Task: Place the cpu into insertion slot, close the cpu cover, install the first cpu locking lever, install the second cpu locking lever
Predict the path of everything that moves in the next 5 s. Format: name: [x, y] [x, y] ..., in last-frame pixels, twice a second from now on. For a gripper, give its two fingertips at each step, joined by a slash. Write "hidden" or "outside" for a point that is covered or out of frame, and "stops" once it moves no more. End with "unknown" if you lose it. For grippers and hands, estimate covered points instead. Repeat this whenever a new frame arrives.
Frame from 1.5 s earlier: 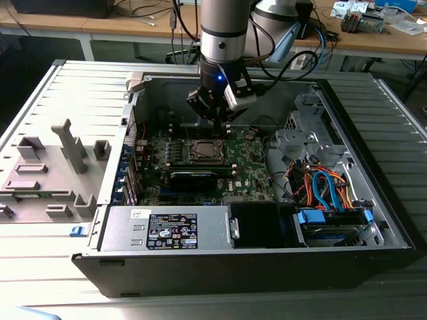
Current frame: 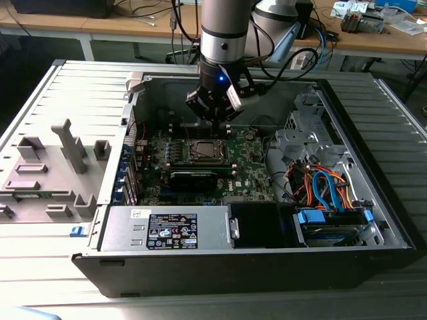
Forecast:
gripper: [215, 133]/[215, 133] [215, 133]/[215, 133] [215, 133]/[215, 133] [213, 133]/[212, 133] [210, 133]/[210, 133] [208, 133]/[208, 133] [204, 133]/[204, 133] [200, 133]/[200, 133] [196, 133]/[195, 133] [191, 133]/[191, 133] [189, 133]/[188, 133]

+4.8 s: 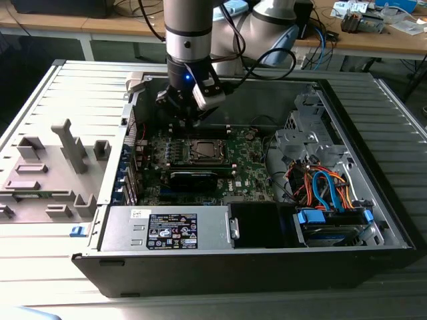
gripper: [189, 133]/[189, 133] [187, 133]/[187, 133] [185, 133]/[184, 133] [182, 133]/[181, 133] [178, 133]/[178, 133] [175, 133]/[175, 133] [173, 132]/[172, 132] [173, 131]/[172, 131] [173, 130]/[172, 130] [174, 128]/[173, 128] [177, 126]/[176, 126]

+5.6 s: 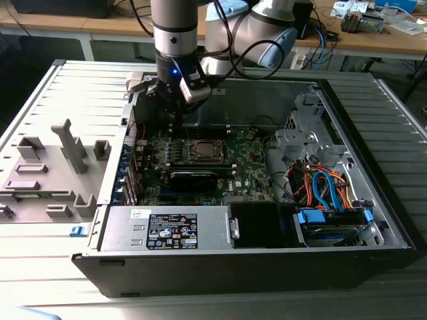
thin metal CPU locking lever: [186, 130] [187, 129] [189, 129] [190, 129] [191, 129] [194, 130] [196, 131] [199, 132] [201, 133] stops
gripper: [180, 126]/[180, 126] [183, 126]/[183, 126] [186, 126]/[185, 126] [188, 126]/[187, 126] [189, 126]/[189, 126] [189, 126]/[189, 126] [189, 127]/[189, 127] [190, 128]/[190, 128] stops

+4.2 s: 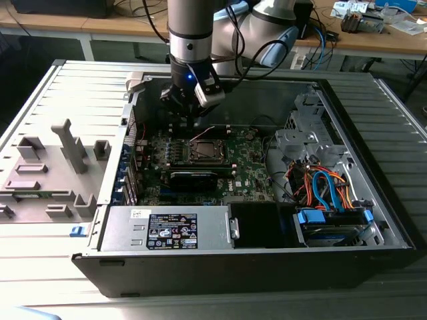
gripper: [191, 129]/[191, 129] [192, 130]/[192, 130] [192, 130]/[192, 130] [192, 131]/[192, 131] [193, 133]/[193, 133] [195, 134]/[195, 134] [196, 135]/[196, 135] [198, 135]/[197, 135] [201, 136]/[201, 136] [205, 137]/[205, 137] [208, 137]/[208, 137]

